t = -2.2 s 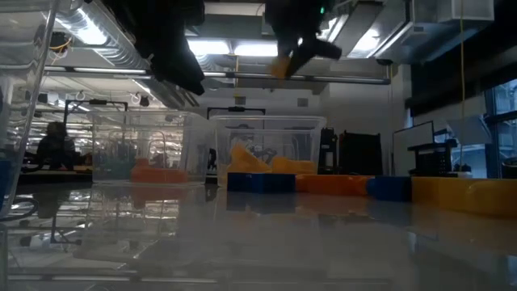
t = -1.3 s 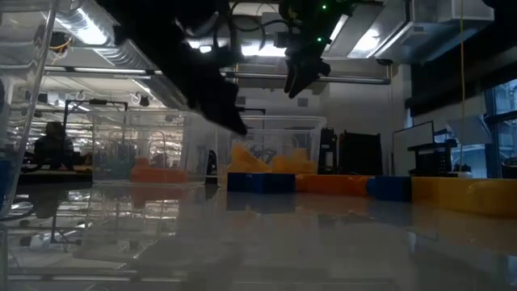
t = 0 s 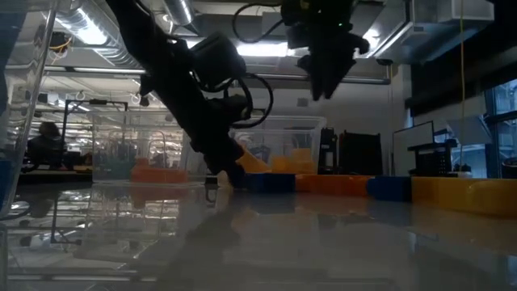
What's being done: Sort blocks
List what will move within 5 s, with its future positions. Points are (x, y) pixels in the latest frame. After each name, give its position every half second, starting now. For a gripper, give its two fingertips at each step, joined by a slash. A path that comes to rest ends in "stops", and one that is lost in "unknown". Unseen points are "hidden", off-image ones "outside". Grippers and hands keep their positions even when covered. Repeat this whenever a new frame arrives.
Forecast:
blue block: (247, 182) (245, 179) (234, 82) hidden hidden hidden hidden hidden hidden hidden hidden
large blue block: (392, 188) (393, 188) (393, 188) (393, 188) (393, 188) (393, 188) (387, 188) (365, 188) stops
small orange block: (355, 185) (357, 186) (357, 186) (357, 186) (357, 186) (357, 186) (360, 186) (372, 185) (364, 179) (350, 167) (309, 127)
robot's left gripper: (233, 171)/(234, 173) (236, 173)/(236, 173) (226, 85)/(226, 85) outside outside outside outside outside outside outside outside
robot's right gripper: (327, 98)/(316, 100) (364, 88)/(348, 92) (364, 76)/(348, 78) (394, 109)/(378, 108) (398, 155)/(382, 153) (394, 170)/(380, 165) (395, 180)/(382, 174) (400, 196)/(388, 190) (390, 193)/(385, 191) (371, 178)/(367, 177) (324, 135)/(322, 135)

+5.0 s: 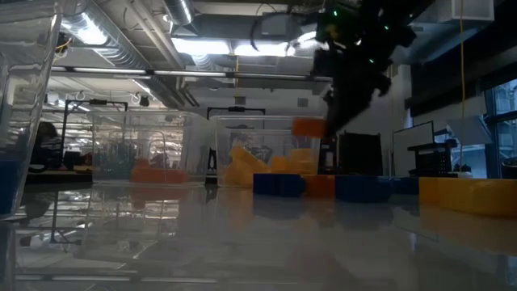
blue block: (279, 184) (279, 184) (279, 184) (279, 184) (279, 184) (279, 184) (279, 184) (279, 184) (279, 184) (283, 184) (292, 183)
small orange block: (309, 127) (250, 59) (208, 60) (175, 86) (165, 154) (150, 168) stops
robot's left gripper: outside outside outside outside outside outside (245, 48)/(247, 43) (268, 128)/(266, 133) (277, 167)/(273, 177) (278, 166)/(274, 176) (294, 179)/(290, 190)
robot's right gripper: (324, 135)/(322, 135) (257, 60)/(259, 62) (200, 69)/(205, 71) (179, 96)/(184, 96) (178, 97)/(188, 97) (212, 72)/(214, 69) (293, 31)/(287, 33) (313, 29)/(302, 31) stops

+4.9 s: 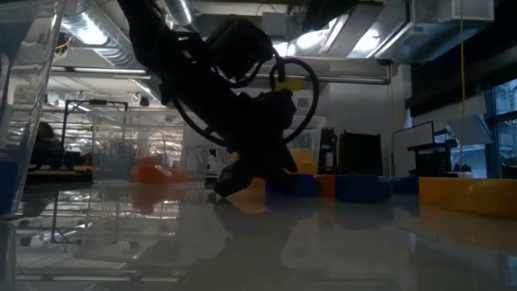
blue block: (292, 185) (291, 176) (290, 93) hidden hidden hidden hidden hidden hidden hidden hidden
small blue block: hidden (283, 183) (283, 183) (283, 183) (283, 183) (283, 183) (283, 183) (283, 183) (283, 183) (272, 182) (255, 182)
large orange block: (324, 185) (324, 185) (324, 185) (324, 185) (324, 185) (324, 185) (324, 185) (323, 185) (322, 185) (311, 185) (302, 184)
robot's left gripper: (289, 184)/(285, 196) (298, 175)/(297, 177) (296, 82)/(296, 82) outside outside outside outside outside outside outside outside
robot's right gripper: (314, 30)/(303, 32) (315, 30)/(303, 32) (323, 34)/(311, 37) (342, 64)/(330, 68) (396, 128)/(384, 132) (370, 153)/(367, 159) (355, 172)/(360, 178) (340, 163)/(348, 172) (329, 171)/(338, 184) (316, 178)/(324, 187) (315, 184)/(320, 190)

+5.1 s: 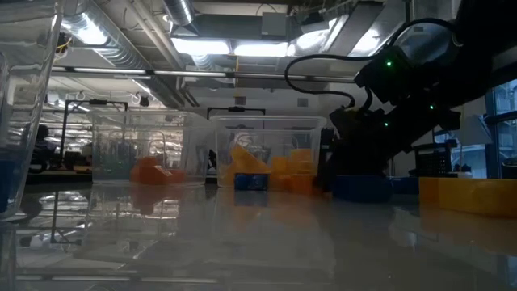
large orange block: (301, 184) (301, 184) (295, 184) (280, 152) (217, 51) (196, 43) (188, 78) (181, 102) (174, 128) (167, 154) (164, 164)
robot's left gripper: outside outside outside outside outside outside outside outside outside outside (192, 57)/(201, 44)
robot's right gripper: (314, 184)/(320, 189) (315, 184)/(319, 186) (292, 192)/(294, 191) (274, 165)/(274, 165) (205, 45)/(205, 45) (187, 55)/(188, 55) (178, 74)/(181, 74) (176, 72)/(183, 72) (188, 99)/(196, 96) (202, 39)/(207, 41) (275, 26)/(272, 29)

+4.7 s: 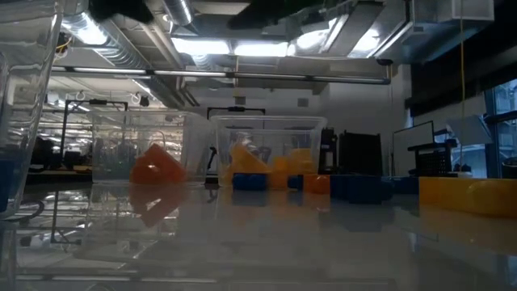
large blue block: (361, 189) (361, 189) (361, 189) (361, 189) (361, 189) (361, 189) (363, 189) (397, 189) (408, 164) (412, 133) (415, 102)
yellow block: (452, 192) (452, 192) (452, 192) (452, 192) (452, 192) (452, 192) (452, 192) (457, 192) (464, 193) (470, 193) (476, 193)
robot's left gripper: (156, 23)/(155, 4) (211, 78)/(222, 67) (256, 123)/(267, 115) (286, 138)/(296, 129) (315, 141)/(315, 144) (324, 170)/(323, 183) (337, 167)/(336, 181) (366, 169)/(366, 184) (387, 177)/(387, 184) (381, 186)/(381, 186) (392, 127)/(392, 127)
robot's right gripper: (230, 23)/(231, 26) (299, 38)/(294, 38) (318, 36)/(309, 36) (339, 31)/(326, 31) (343, 31)/(329, 31) (346, 32)/(332, 32) (345, 32)/(331, 32) (344, 31)/(330, 31) (345, 31)/(330, 31) (345, 31)/(331, 32) (357, 37)/(341, 37)

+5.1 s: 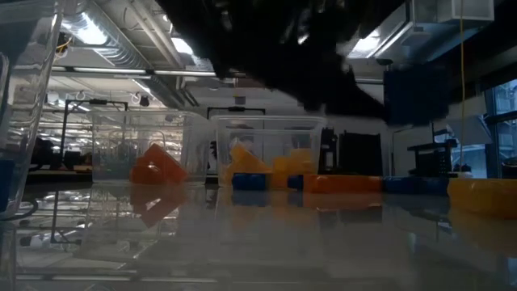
large blue block: (416, 96) (385, 24) hidden hidden hidden hidden hidden hidden hidden hidden hidden
yellow block: (477, 193) (477, 193) (477, 193) (477, 193) (477, 193) (477, 193) (475, 193) (459, 193) (450, 184) (432, 157) (410, 128)
yellow block: (493, 197) (493, 197) (493, 197) (493, 197) (493, 197) (493, 197) (493, 197) (495, 198) (500, 199) stops
robot's left gripper: (389, 113)/(389, 113) (299, 9)/(299, 9) outside outside outside outside outside outside outside outside outside
robot's right gripper: (362, 38)/(346, 39) (365, 36)/(350, 37) (378, 34)/(361, 38) (478, 88)/(448, 87) outside/(500, 108) outside/(500, 152) outside/(494, 175) (490, 206)/(474, 191) (472, 196)/(466, 189) (447, 163)/(443, 157) (384, 112)/(381, 106)

